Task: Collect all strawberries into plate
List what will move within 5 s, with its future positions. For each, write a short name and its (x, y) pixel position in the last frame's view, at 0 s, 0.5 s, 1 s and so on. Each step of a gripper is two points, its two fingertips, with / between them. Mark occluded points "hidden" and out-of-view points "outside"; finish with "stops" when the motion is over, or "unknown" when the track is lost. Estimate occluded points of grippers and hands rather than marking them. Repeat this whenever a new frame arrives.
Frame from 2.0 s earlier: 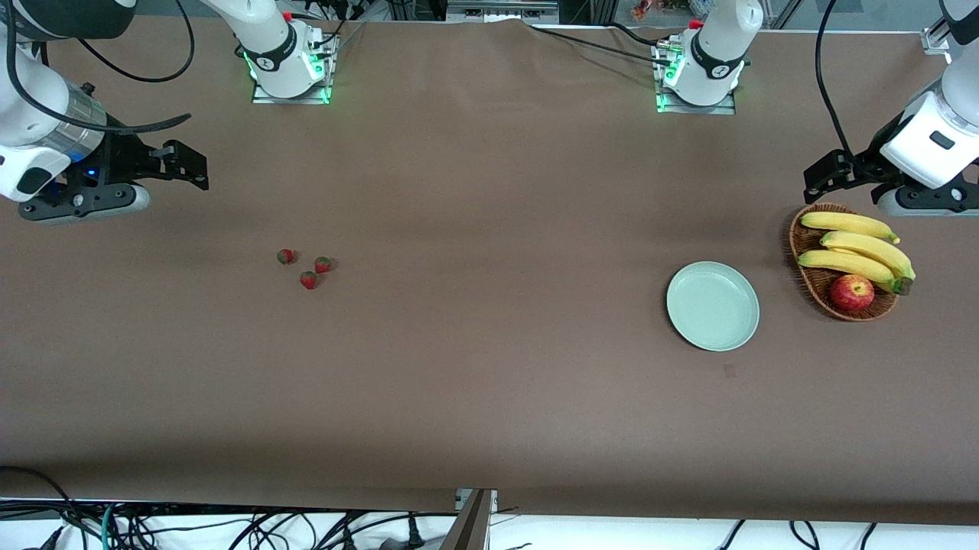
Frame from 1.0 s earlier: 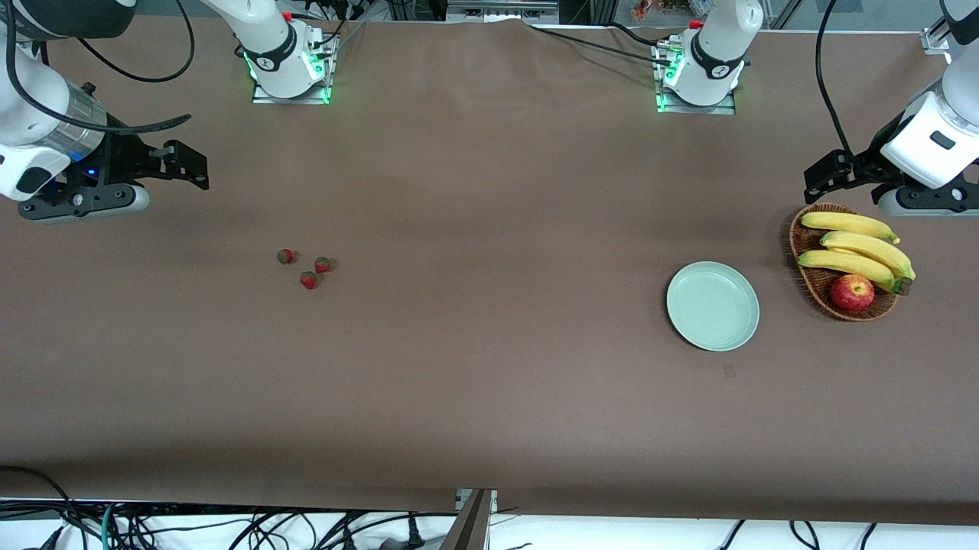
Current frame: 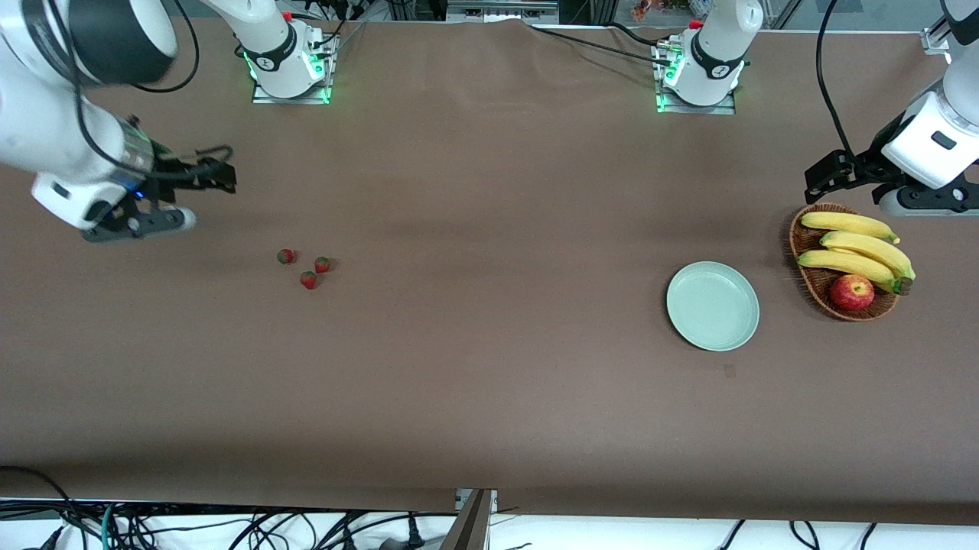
small red strawberry: (286, 257) (286, 257) (286, 257) (286, 257) (286, 257) hidden hidden hidden (591, 317) stops
robot's left gripper: (809, 198)/(871, 197) (809, 198)/(871, 197) (808, 198)/(870, 197) (808, 197)/(870, 196) (808, 197)/(870, 196) (808, 197)/(870, 196) (807, 195)/(868, 194) (804, 194)/(866, 194) (804, 194)/(865, 194) (728, 222)/(781, 227) (605, 288)/(647, 301)
robot's right gripper: (175, 197)/(230, 189) (236, 237)/(280, 231) (257, 239)/(295, 234) (261, 254)/(296, 251) (276, 258)/(293, 256) (271, 259)/(285, 258) (385, 266)/(398, 268) (538, 266)/(552, 272) (562, 257)/(585, 271) (427, 279)/(459, 289) (322, 279)/(355, 281)

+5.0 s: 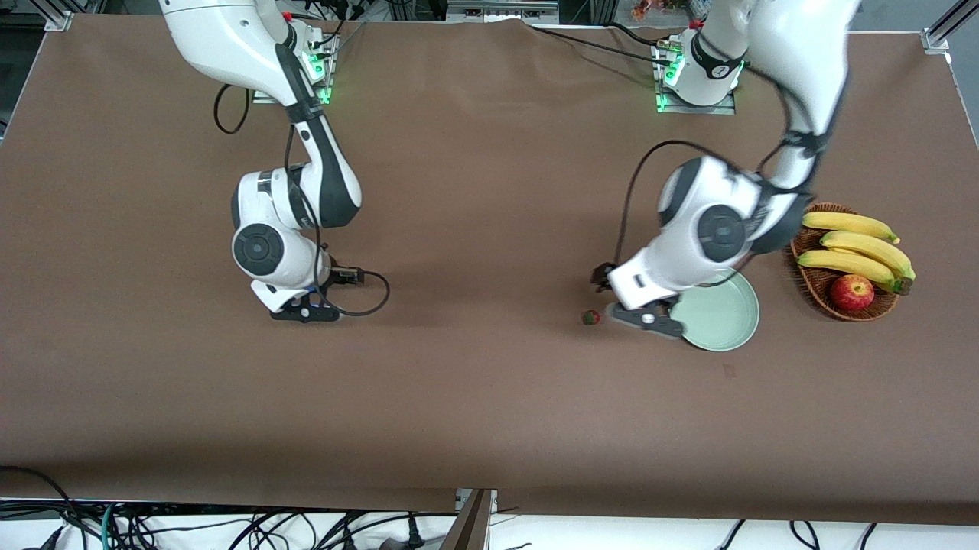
small red strawberry: (590, 318) hidden hidden hidden hidden hidden hidden (727, 313) stops
small red strawberry: hidden (323, 264) (323, 264) (332, 265) (409, 267) (472, 255) (535, 243) (569, 237) hidden hidden hidden
small red strawberry: hidden hidden hidden hidden (308, 280) (308, 280) (308, 280) hidden hidden (314, 281) (406, 278)
robot's left gripper: (601, 288)/(643, 302) (572, 306)/(610, 325) (578, 309)/(607, 324) (624, 307)/(636, 313) (717, 300)/(729, 307) (716, 305)/(740, 320) (676, 296)/(716, 318) (587, 275)/(628, 279) (554, 246)/(592, 241) (546, 231)/(580, 224) (559, 233)/(573, 231)
robot's right gripper: (320, 278)/(353, 280) (310, 261)/(340, 263) (315, 263)/(332, 264) (322, 266)/(335, 267) (420, 263)/(434, 266) (547, 255)/(559, 262) (479, 260)/(512, 276) (322, 282)/(360, 284) (288, 282)/(322, 279) (308, 277)/(321, 276) (390, 274)/(405, 275)

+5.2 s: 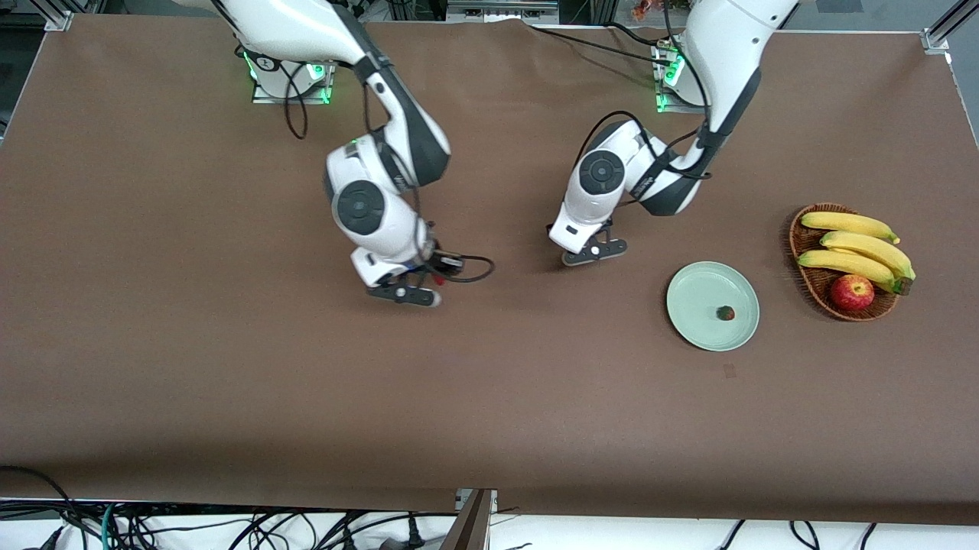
small red strawberry: hidden hidden (656, 322) (653, 322) hidden (656, 322) (662, 323) (686, 326) (716, 328) (734, 322) (742, 319)
small red strawberry: (438, 277) (523, 277) (568, 282) (569, 308) (564, 313) (564, 313) (564, 313) (564, 313) (564, 313) hidden hidden
robot's left gripper: (567, 239)/(581, 236) (647, 264)/(662, 264) (699, 286)/(700, 286) (666, 290)/(688, 296) (641, 301)/(675, 328) (642, 307)/(669, 334) (653, 323)/(663, 333) (693, 312)/(705, 322) (651, 291)/(679, 311) (546, 283)/(586, 297) (542, 306)/(579, 320)
robot's right gripper: (434, 270)/(448, 273) (524, 270)/(536, 275) (527, 266)/(549, 281) (415, 269)/(455, 282) (326, 265)/(372, 270) (278, 229)/(331, 231) (237, 214)/(291, 215) (223, 192)/(274, 192) (188, 197)/(242, 198) (135, 191)/(194, 195) (135, 192)/(194, 196)

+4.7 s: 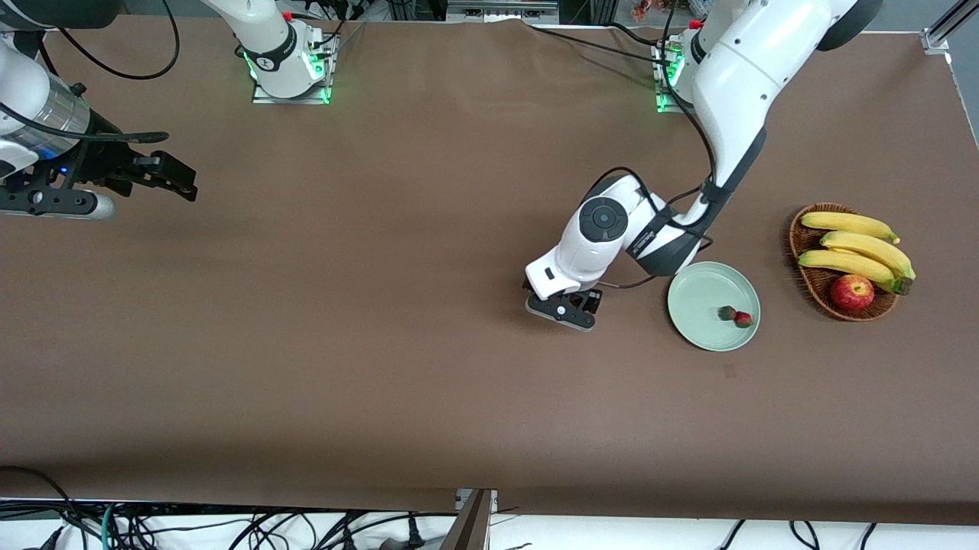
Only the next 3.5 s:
robot's left gripper: (536, 296)/(575, 309) (547, 309)/(580, 322) (572, 310)/(586, 315) (676, 298)/(692, 303) (697, 298)/(721, 309) (712, 294)/(765, 310) (800, 262)/(863, 264) (789, 222)/(848, 219)

